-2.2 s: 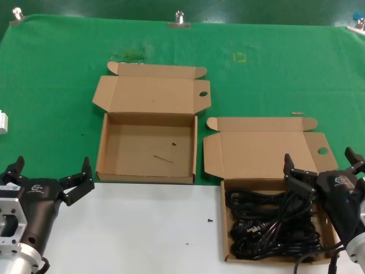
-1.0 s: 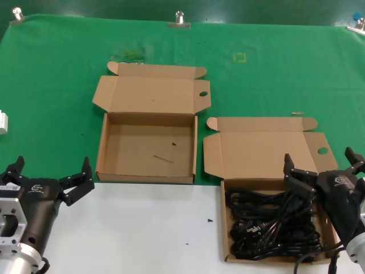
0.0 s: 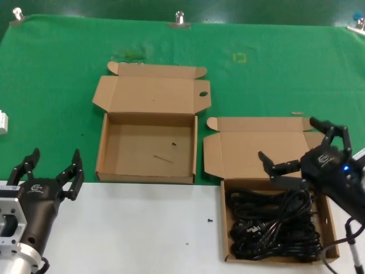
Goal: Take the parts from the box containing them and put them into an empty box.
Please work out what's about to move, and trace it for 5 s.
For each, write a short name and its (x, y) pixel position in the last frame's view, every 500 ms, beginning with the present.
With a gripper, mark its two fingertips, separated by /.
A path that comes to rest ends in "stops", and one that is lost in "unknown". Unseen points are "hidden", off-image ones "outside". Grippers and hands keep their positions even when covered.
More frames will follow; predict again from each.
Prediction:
bundled black power cord: (273, 223) (273, 223) (273, 223) (273, 223) (273, 223) (273, 223) (273, 223) (274, 224) (273, 218) (264, 194) (233, 154)
robot's left gripper: (40, 152)/(81, 154) (53, 150)/(71, 150) (59, 149)/(65, 149) stops
robot's right gripper: (260, 158)/(308, 124) (266, 211)/(285, 153) (296, 258)/(275, 195) (299, 267)/(267, 212) (274, 247)/(247, 195) (275, 256)/(249, 204) (272, 256)/(252, 215) (264, 248)/(254, 227) (259, 242)/(253, 227) (247, 211)/(242, 196) (205, 162)/(204, 147)

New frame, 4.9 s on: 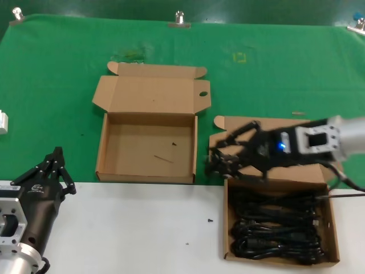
bundled black power cord: (242, 158) (194, 138) (170, 141) (149, 136) (155, 140) (160, 139) (150, 146) (147, 148) stops
robot's left gripper: (60, 149)/(64, 149) (60, 149)/(64, 149) (60, 149)/(64, 149) (60, 149)/(64, 149) (60, 149)/(64, 149) (60, 149)/(64, 149) (60, 149)/(64, 149) (60, 149)/(64, 149) (56, 149)/(68, 150) (46, 151)/(76, 152) (34, 154)/(85, 156)
robot's right gripper: (215, 170)/(213, 155) (167, 142)/(168, 127) (139, 145)/(141, 132) (122, 137)/(125, 124) (127, 141)/(130, 128) (132, 139)/(136, 127) (130, 142)/(136, 124) (129, 147)/(139, 117) (130, 156)/(145, 110) (124, 170)/(145, 122) (120, 182)/(152, 140)

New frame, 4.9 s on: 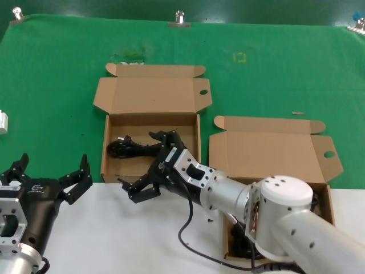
cardboard box full of black cords: (277, 190) (275, 192) (272, 194) (275, 202) stops
robot's left gripper: (36, 153)/(83, 155) (29, 156)/(88, 158) stops
robot's right gripper: (119, 181)/(149, 137) (135, 180)/(174, 145) (177, 171)/(222, 147) (239, 162)/(292, 150) (287, 158)/(345, 151) stops

